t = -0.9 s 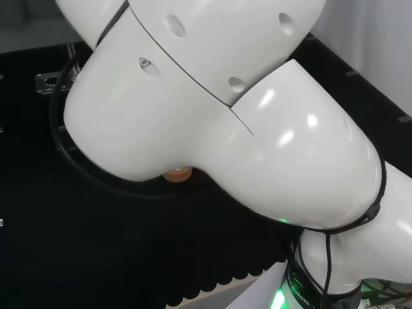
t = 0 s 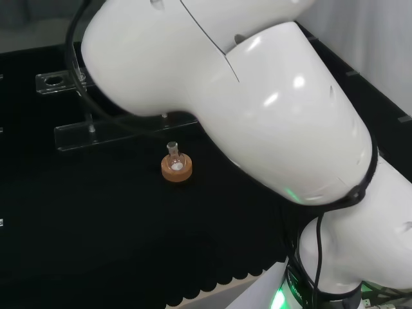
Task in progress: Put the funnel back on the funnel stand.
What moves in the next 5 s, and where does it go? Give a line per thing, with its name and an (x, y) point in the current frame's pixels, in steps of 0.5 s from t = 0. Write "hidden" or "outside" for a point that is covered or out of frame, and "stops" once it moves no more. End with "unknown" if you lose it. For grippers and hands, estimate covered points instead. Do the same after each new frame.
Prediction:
robot's hand: (187, 31) (181, 19) (176, 25) (177, 31) (177, 32) (181, 39) (181, 42) (179, 39) (179, 37) (181, 33) (187, 33)

